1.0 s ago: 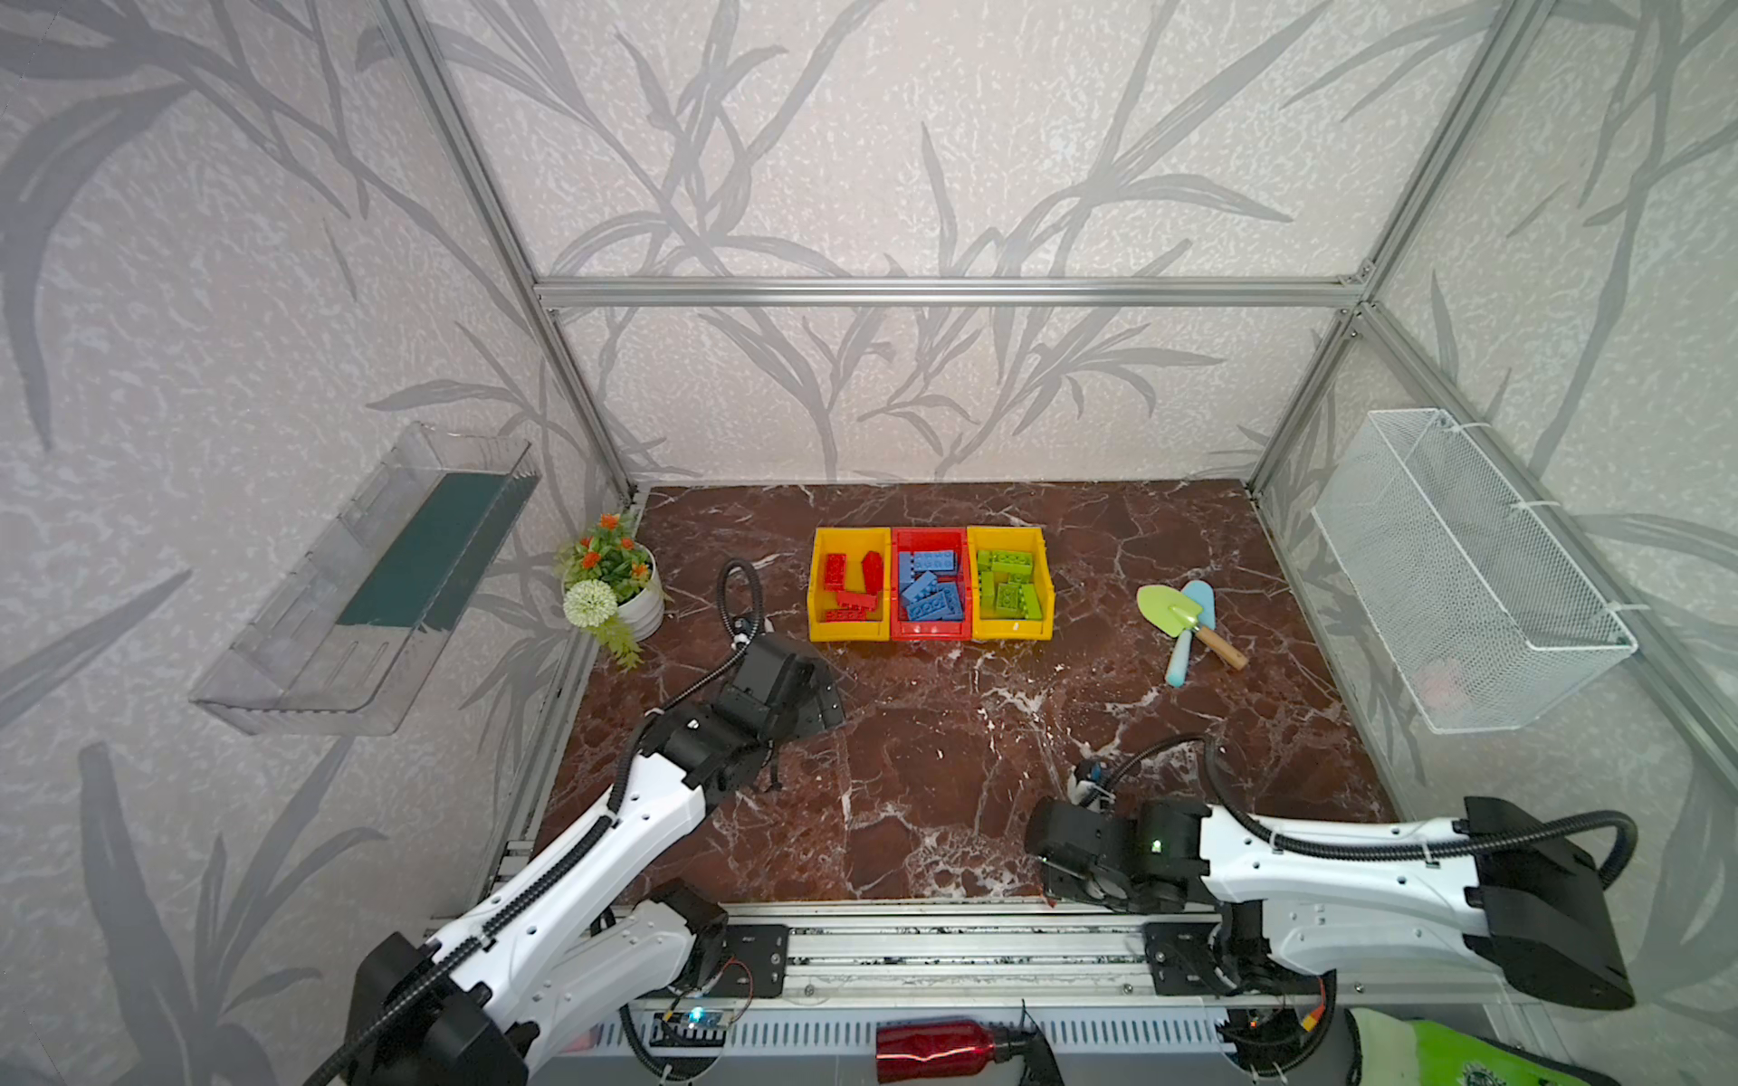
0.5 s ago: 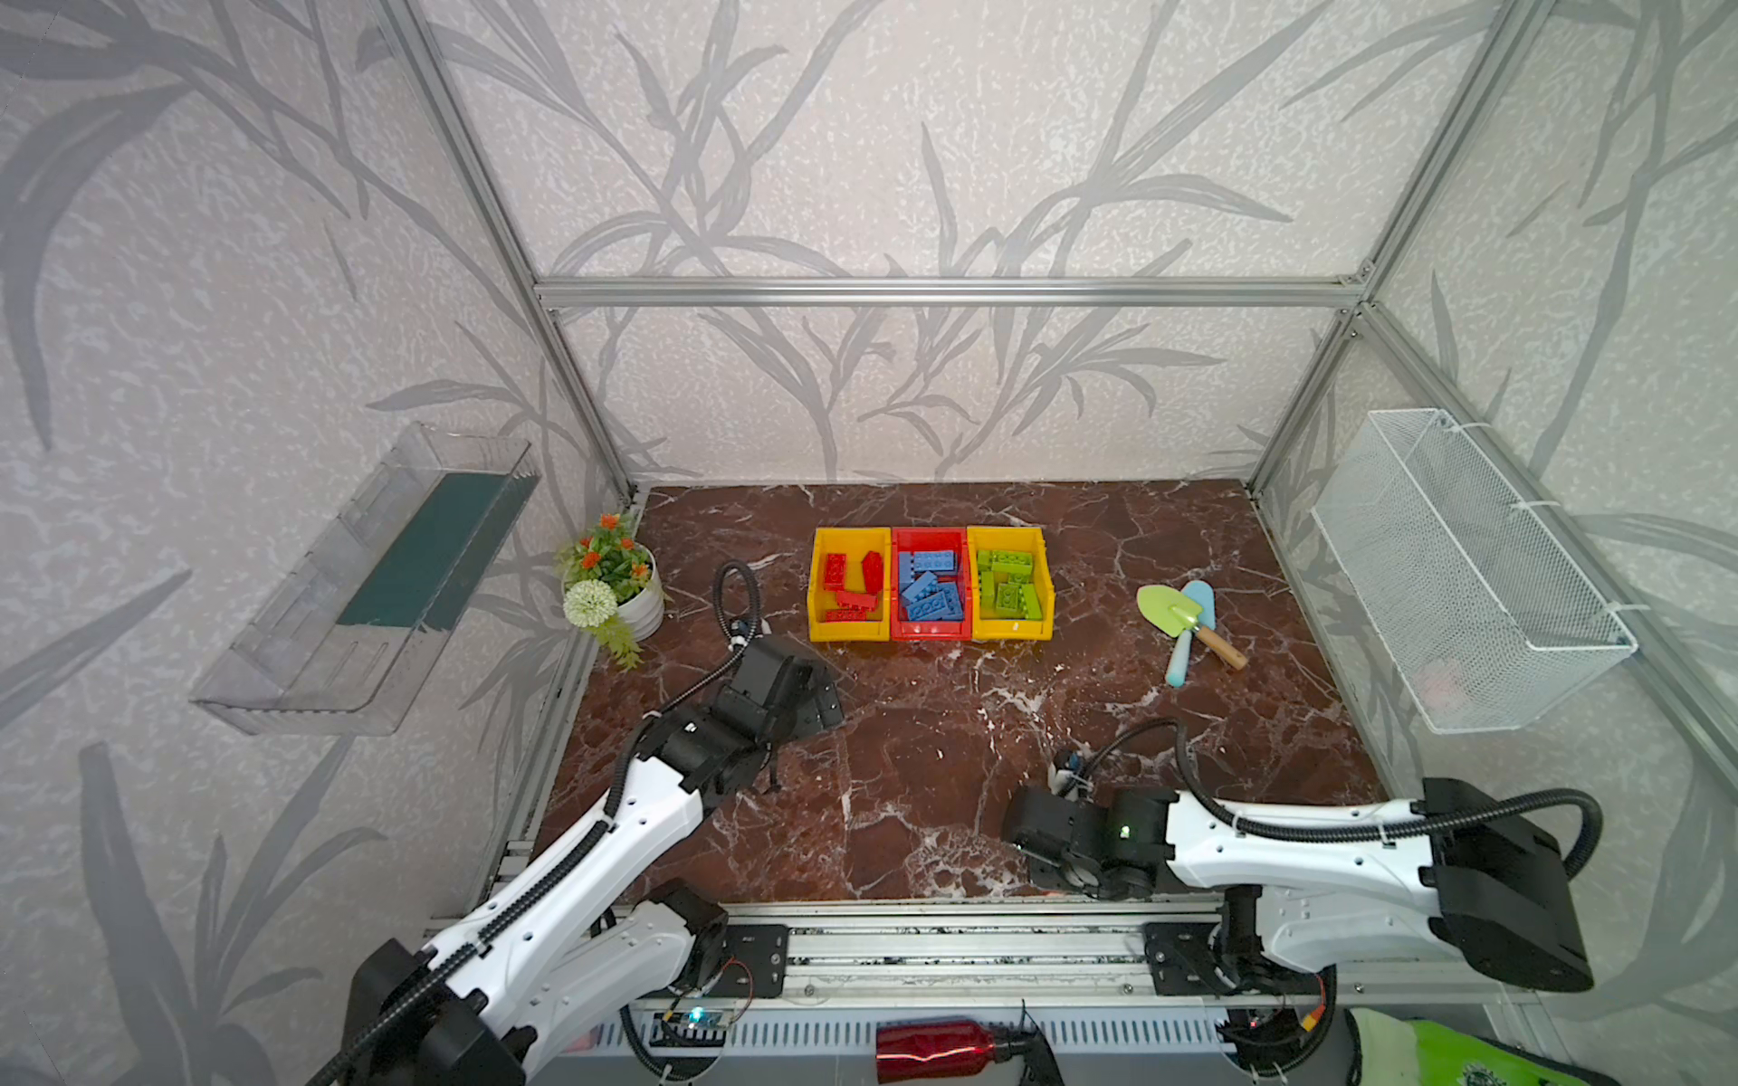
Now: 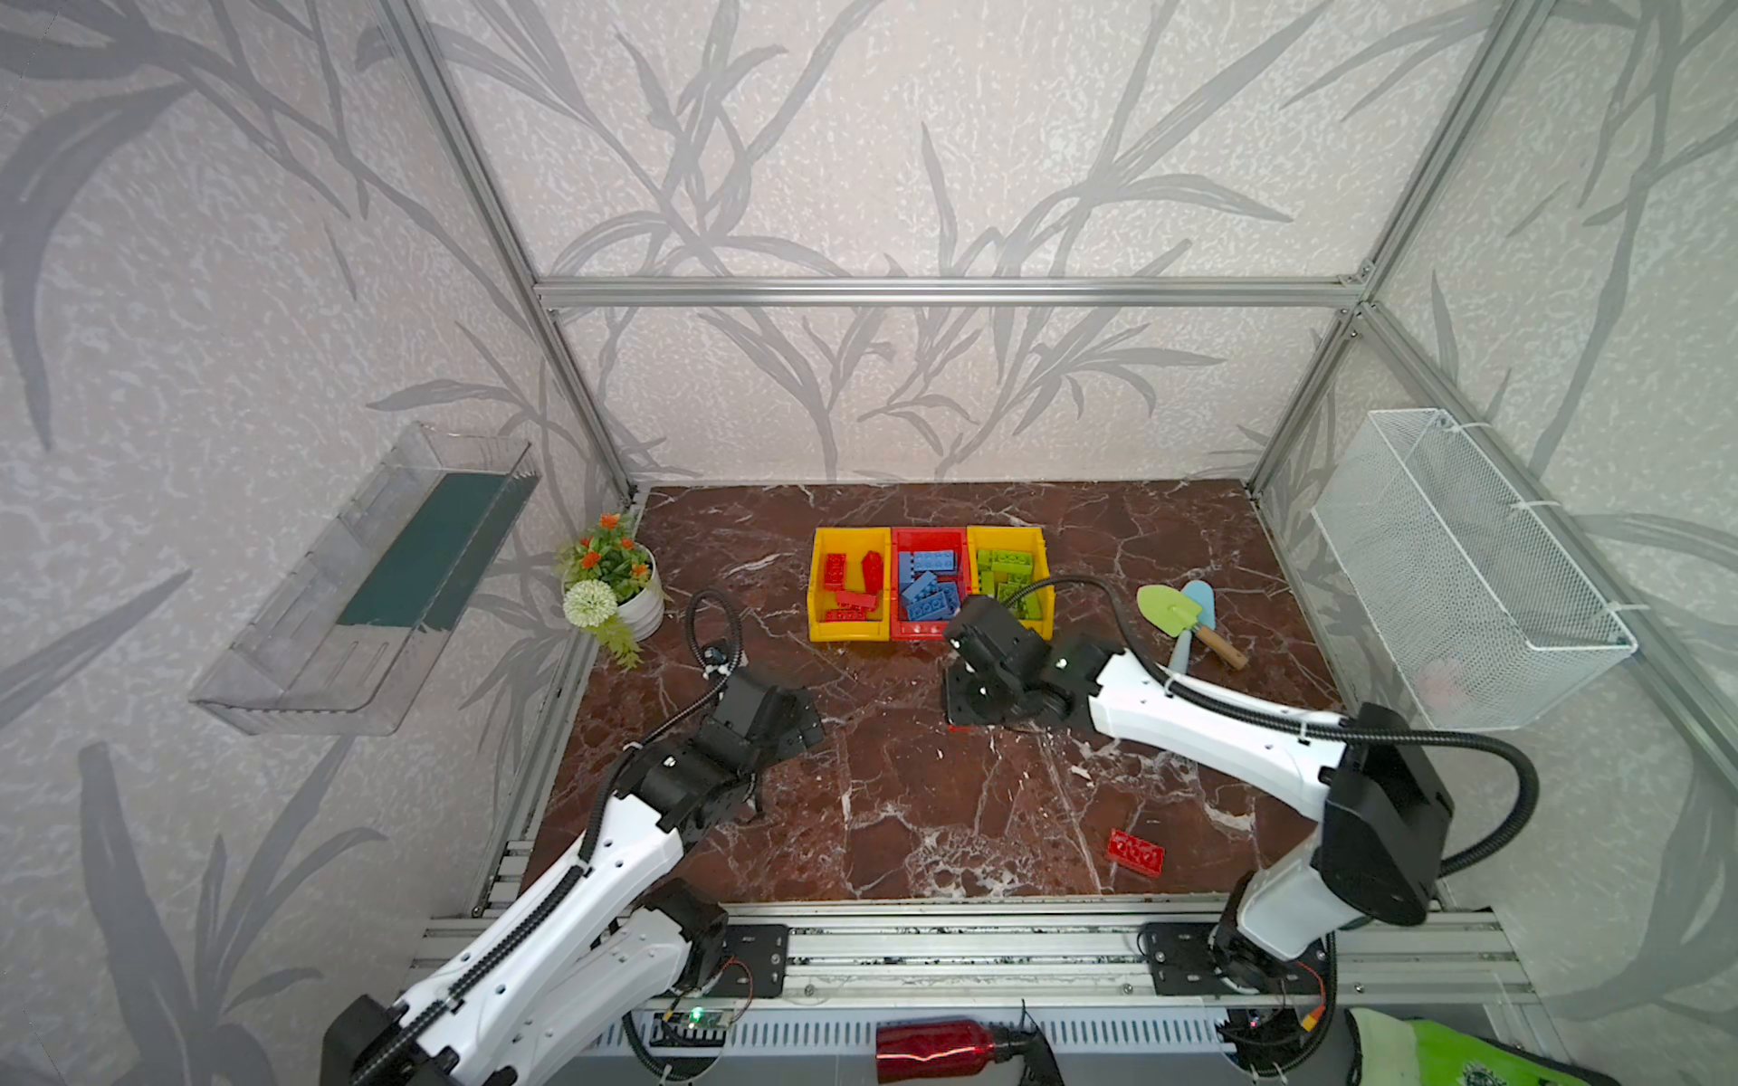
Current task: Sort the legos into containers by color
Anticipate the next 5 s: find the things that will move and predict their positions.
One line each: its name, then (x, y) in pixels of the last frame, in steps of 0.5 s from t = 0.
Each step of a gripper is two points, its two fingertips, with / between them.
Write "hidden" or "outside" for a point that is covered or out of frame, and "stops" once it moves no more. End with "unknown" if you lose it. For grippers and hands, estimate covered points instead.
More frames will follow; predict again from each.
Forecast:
red lego brick: (1135, 853) (1135, 853) (1135, 853) (1135, 853) (1135, 853) (1135, 854) (1133, 859) (1118, 843) (1056, 780) (969, 696) (882, 612)
robot's left gripper: (737, 732)/(806, 704) (747, 733)/(813, 703) (749, 729)/(817, 699) (779, 726)/(845, 706) (844, 728)/(908, 724) (892, 739)/(958, 749) (888, 734)/(954, 745) (871, 732)/(938, 741) (845, 734)/(915, 738) (801, 738)/(872, 730) (769, 739)/(841, 723)
robot's right gripper: (943, 699)/(960, 699) (840, 572)/(854, 570) (834, 574)/(880, 563) (904, 582)/(955, 562) (1087, 751)/(1153, 742) (1121, 824)/(1191, 839) (1101, 831)/(1163, 852) (1101, 837)/(1149, 853) (1014, 746)/(1057, 755) (895, 633)/(933, 633) (831, 572)/(866, 564)

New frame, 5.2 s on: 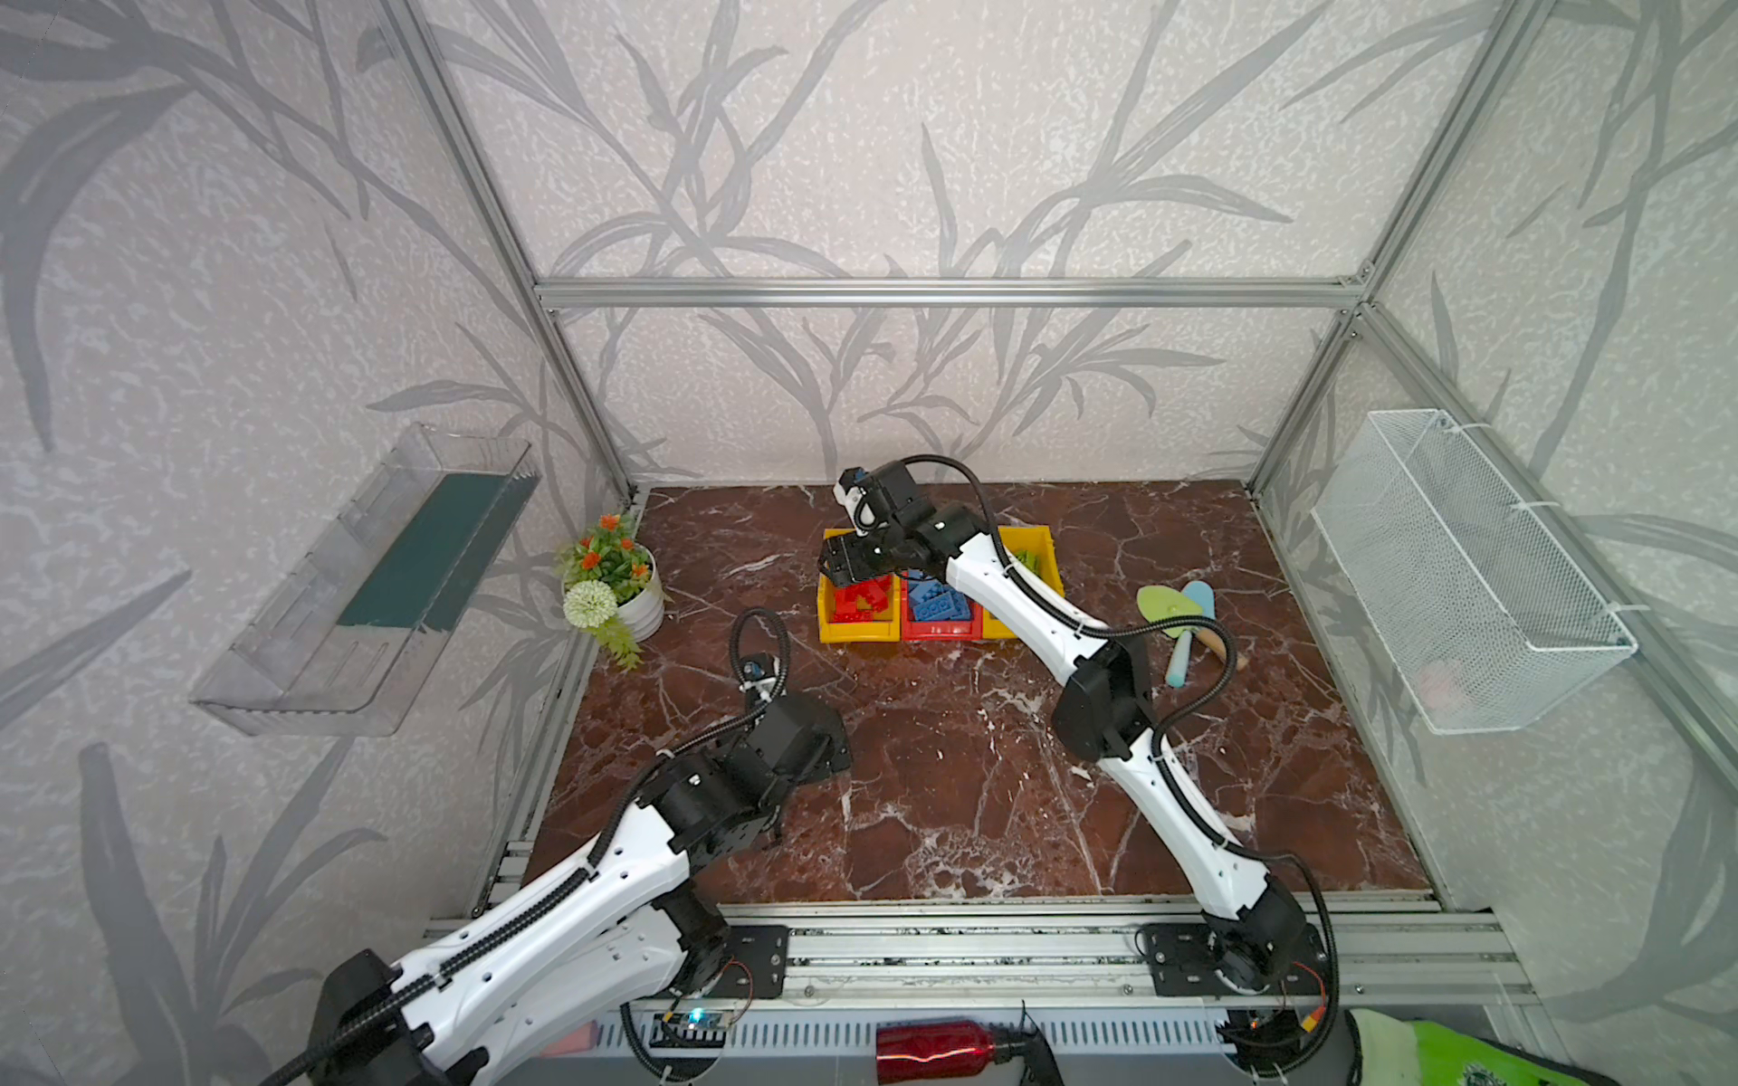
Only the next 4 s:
robot's left gripper: (764, 739)/(836, 721) (758, 733)/(830, 714) (751, 697)/(825, 675) (750, 673)/(826, 658) (733, 639)/(804, 636) (698, 633)/(769, 623) (640, 632)/(709, 608) (667, 648)/(728, 633) (669, 645)/(734, 629)
robot's right gripper: (818, 562)/(861, 550) (841, 561)/(899, 540) (965, 642)/(1025, 610) (1040, 729)/(1103, 702) (1064, 714)/(1131, 688) (1114, 649)/(1185, 640) (1111, 640)/(1178, 631) stops

